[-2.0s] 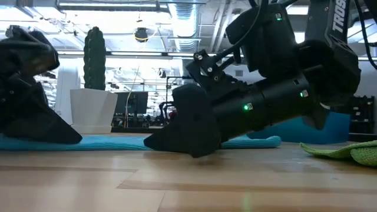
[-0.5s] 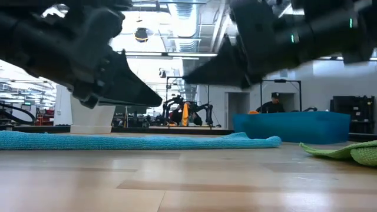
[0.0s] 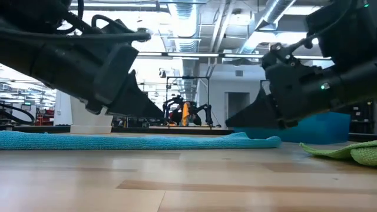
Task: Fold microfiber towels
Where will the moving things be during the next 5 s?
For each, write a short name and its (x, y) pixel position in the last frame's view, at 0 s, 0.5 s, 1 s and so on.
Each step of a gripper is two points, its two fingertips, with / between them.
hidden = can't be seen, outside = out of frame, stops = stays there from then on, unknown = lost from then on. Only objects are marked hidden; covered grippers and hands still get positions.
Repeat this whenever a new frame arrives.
robot's left gripper: (162, 116)/(162, 116) (158, 144)/(158, 144) (139, 88)/(139, 88) (66, 135)/(66, 135) (80, 153)/(80, 153) (61, 120)/(61, 120) (18, 150)/(18, 150) (18, 148)/(18, 148) (38, 117)/(38, 117) (22, 113)/(22, 113) outside
robot's right gripper: (226, 124)/(226, 124) (228, 144)/(229, 144) (229, 144)/(229, 144) (228, 143)/(229, 143) (222, 115)/(222, 115) (209, 140)/(209, 140) (212, 141)/(212, 141) (214, 143)/(214, 143) (211, 119)/(212, 119) (212, 104)/(213, 104) (211, 104)/(211, 104)

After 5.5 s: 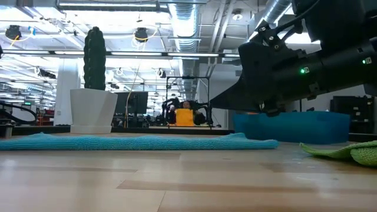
robot's left gripper: outside outside (37, 107)/(37, 107) (54, 141)/(54, 141) (86, 115)/(86, 115) (150, 71)/(150, 71) (200, 126)/(200, 126) (197, 147)/(197, 147) (189, 102)/(189, 102) (178, 148)/(178, 148) (176, 154)/(176, 154)
robot's right gripper: (211, 104)/(212, 104) (209, 119)/(209, 119) (212, 123)/(213, 123) (214, 121)/(214, 121) (211, 118)/(212, 118) (225, 129)/(225, 129) (233, 137)/(233, 137) (235, 119)/(235, 119) (242, 149)/(242, 149) (240, 133)/(240, 133) (259, 132)/(255, 127)

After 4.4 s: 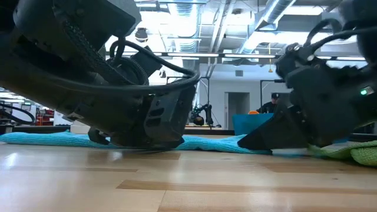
blue microfiber towel: (139, 143) (138, 143) (138, 143) (134, 142) (132, 141) (133, 142) (135, 142) (145, 140) (148, 134) (141, 135) (132, 136)
robot's left gripper: (179, 146)/(179, 146) (176, 153)/(176, 153) (175, 154)/(175, 154) (175, 154)/(175, 154) (176, 153)/(176, 153) (178, 142)/(178, 142) (196, 125)/(196, 125) (209, 151)/(209, 151) (184, 94)/(184, 94) (109, 118)/(109, 118) (98, 135)/(98, 135)
robot's right gripper: (240, 146)/(241, 146) (253, 119)/(250, 117) (257, 142)/(254, 135) (260, 155)/(259, 152) (215, 121)/(215, 120) (231, 126)/(231, 126) (242, 129)/(241, 129) (220, 110)/(220, 110) (188, 90)/(188, 89) (169, 82)/(169, 82) (141, 79)/(141, 79)

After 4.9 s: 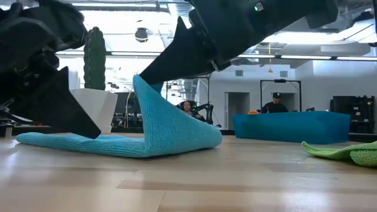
blue microfiber towel: (133, 135) (128, 138) (126, 138) (124, 140) (123, 141) (123, 141) (122, 142) (121, 144) stops
robot's left gripper: (97, 135)/(97, 135) (99, 135)/(99, 135) (99, 135)/(99, 135) (100, 135)/(100, 135) (93, 140)/(93, 140) (86, 72)/(86, 72) (137, 114)/(137, 114) (120, 131)/(120, 131) (121, 130)/(121, 130) (135, 68)/(135, 68) (107, 150)/(107, 150)
robot's right gripper: (143, 80)/(143, 80) (122, 102)/(123, 101) (115, 106)/(116, 106) (112, 102)/(116, 103) (105, 87)/(116, 91) (127, 93)/(134, 96) (155, 107)/(159, 107) (161, 144)/(164, 143) (139, 117)/(139, 117) (134, 151)/(134, 151) (134, 144)/(135, 144)

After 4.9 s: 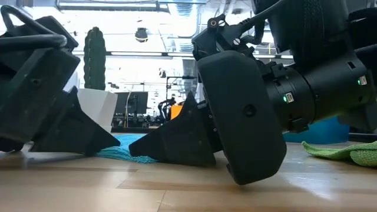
blue microfiber towel: (120, 145) (119, 144) (118, 144) (118, 144) (118, 144) (119, 145) (119, 145) (122, 145) (125, 144) (130, 141) (134, 137)
robot's left gripper: (111, 150)/(111, 150) (103, 152)/(103, 152) (108, 82)/(108, 82) (92, 147)/(92, 147) (95, 148)/(95, 148) (100, 95)/(100, 95) (54, 114)/(54, 114) (30, 139)/(37, 138) (37, 144)/(39, 144) (51, 116)/(51, 116) (96, 84)/(96, 84)
robot's right gripper: (134, 153)/(135, 153) (136, 108)/(136, 108) (142, 142)/(142, 141) (141, 138)/(142, 138) (123, 103)/(124, 103) (128, 149)/(129, 148) (126, 144)/(129, 143) (124, 143)/(130, 142) (123, 68)/(129, 71) outside/(168, 6) (183, 75)/(186, 78)

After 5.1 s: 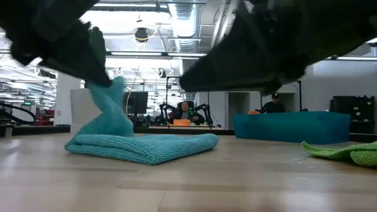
blue microfiber towel: (137, 136) (140, 120) (141, 134) (142, 136) (143, 138) (143, 142) (143, 145) (143, 145) (143, 145) (143, 145) (141, 136)
robot's left gripper: (107, 83)/(107, 83) (142, 47)/(142, 47) (146, 101)/(146, 101) (159, 100)/(166, 101) (132, 29)/(142, 20) (113, 103)/(120, 103) (114, 84)/(119, 82) (112, 73)/(116, 70) (104, 74)/(107, 71) (100, 79)/(102, 77) (97, 82)/(99, 80)
robot's right gripper: (182, 85)/(186, 87) (179, 99)/(183, 100) (187, 97)/(191, 98) (183, 85)/(186, 87) (159, 58)/(164, 63) (148, 155)/(153, 155) (162, 95)/(166, 95) (177, 50)/(179, 51) (239, 135)/(218, 113) (218, 153)/(209, 137) (211, 130)/(211, 129)

